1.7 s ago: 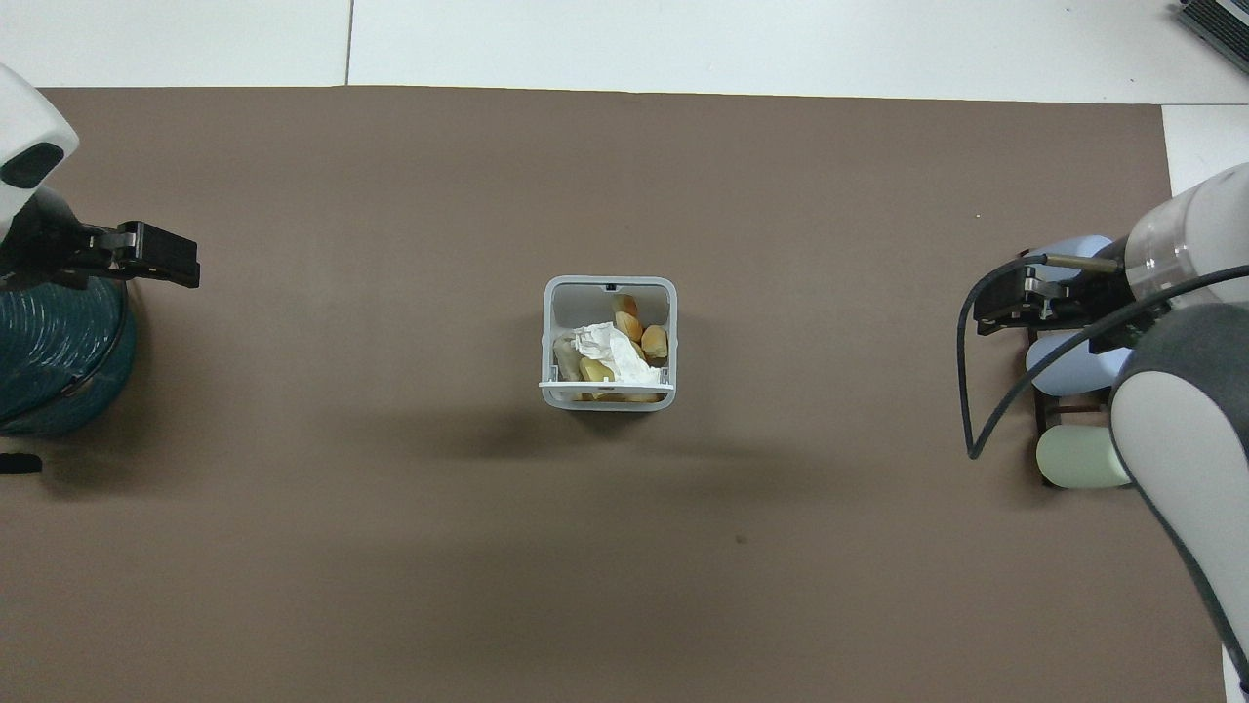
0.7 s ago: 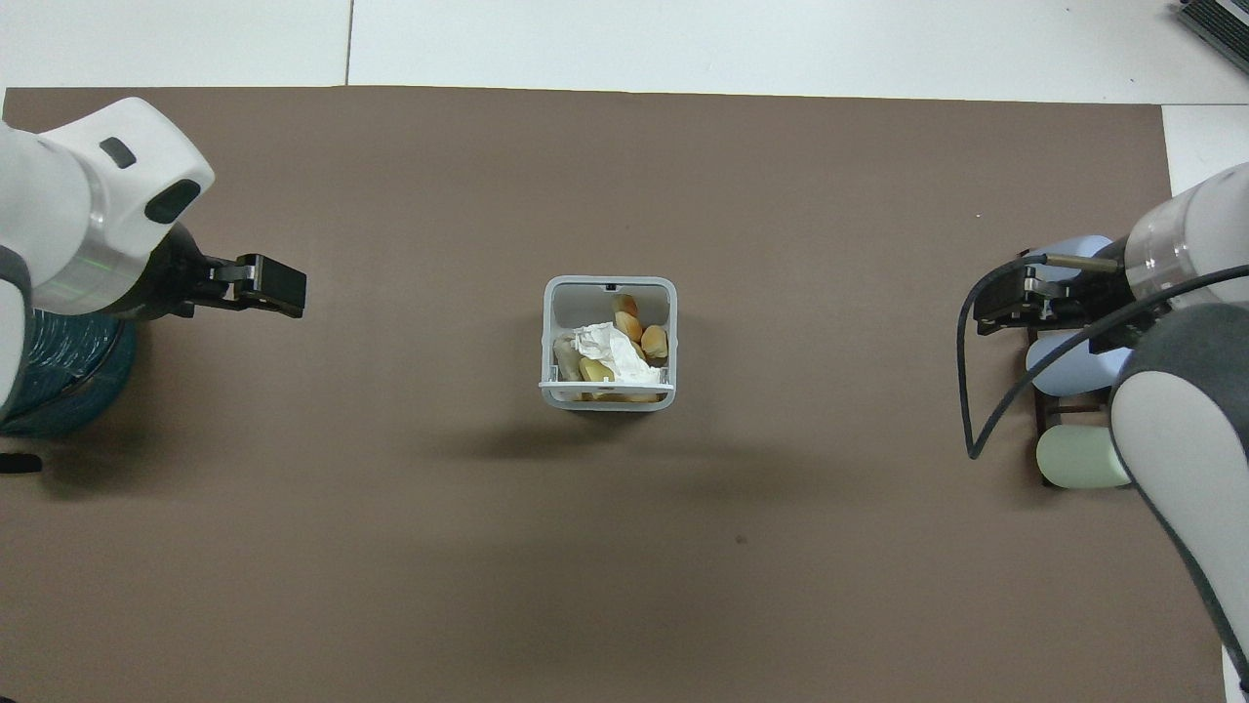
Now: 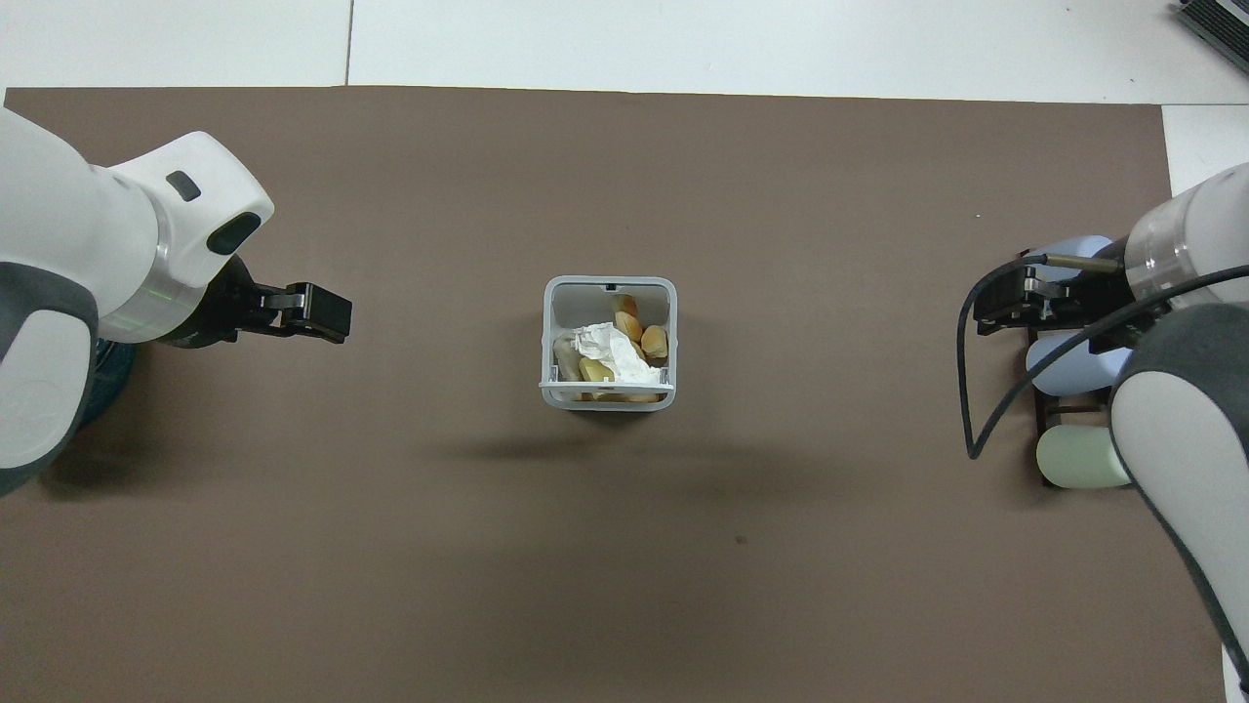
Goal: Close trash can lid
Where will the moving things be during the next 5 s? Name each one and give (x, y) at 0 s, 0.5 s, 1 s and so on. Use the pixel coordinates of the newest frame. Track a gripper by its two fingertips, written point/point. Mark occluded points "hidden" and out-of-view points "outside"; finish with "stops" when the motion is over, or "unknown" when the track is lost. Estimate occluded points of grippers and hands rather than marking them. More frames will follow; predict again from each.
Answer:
white trash can lid: (609, 391) (609, 391) (609, 391) (609, 391) (609, 391) (609, 391) (609, 366) (609, 355) (609, 347) stops
robot's left gripper: (344, 328)/(252, 328) (382, 370)/(354, 370) (495, 421)/(494, 422) (584, 458)/(583, 458) (604, 438)/(603, 439) (614, 416)/(613, 416) (624, 365)/(623, 366) (625, 324)/(624, 325) (627, 295)/(626, 295) (622, 289)/(621, 289) (603, 282)/(602, 282)

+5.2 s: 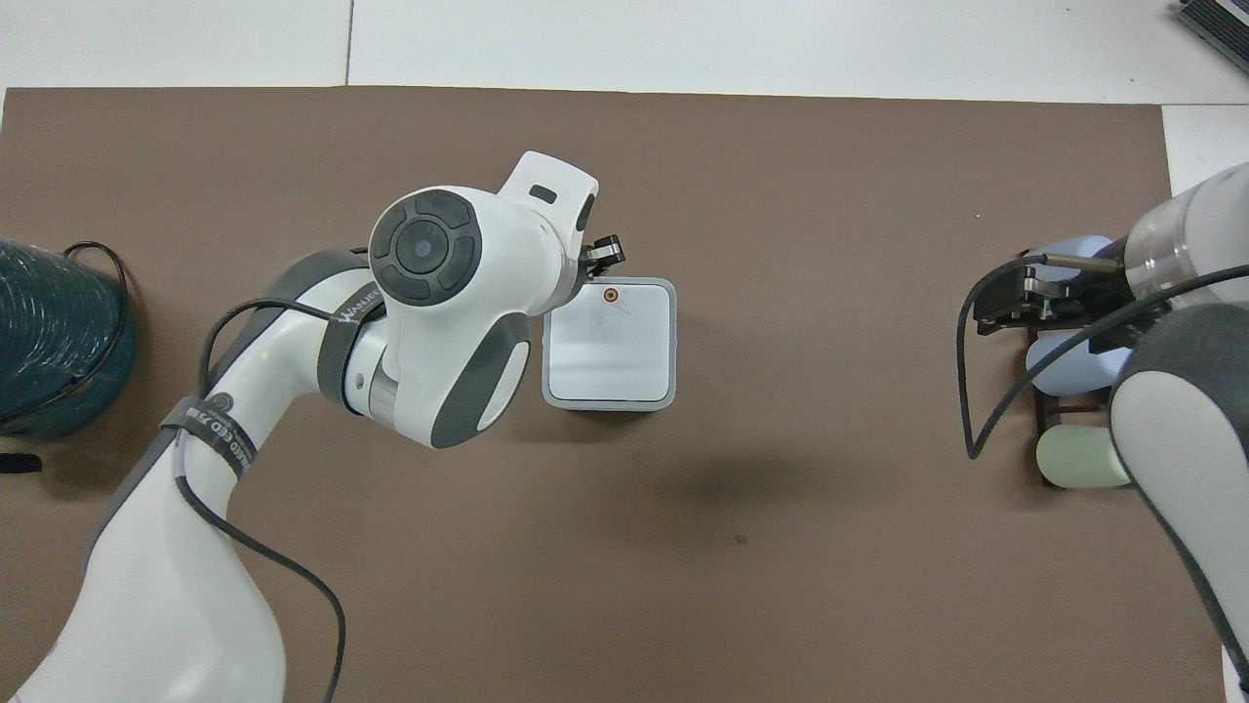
robot's left gripper: (586, 267)/(581, 269) (550, 228)/(517, 244) (499, 240)/(465, 253) (328, 242)/(282, 245) (280, 246)/(208, 242) (243, 238)/(154, 232) (221, 225)/(130, 220) (205, 223)/(114, 219) (170, 237)/(76, 235) (152, 255)/(54, 253) (133, 261)/(29, 258)

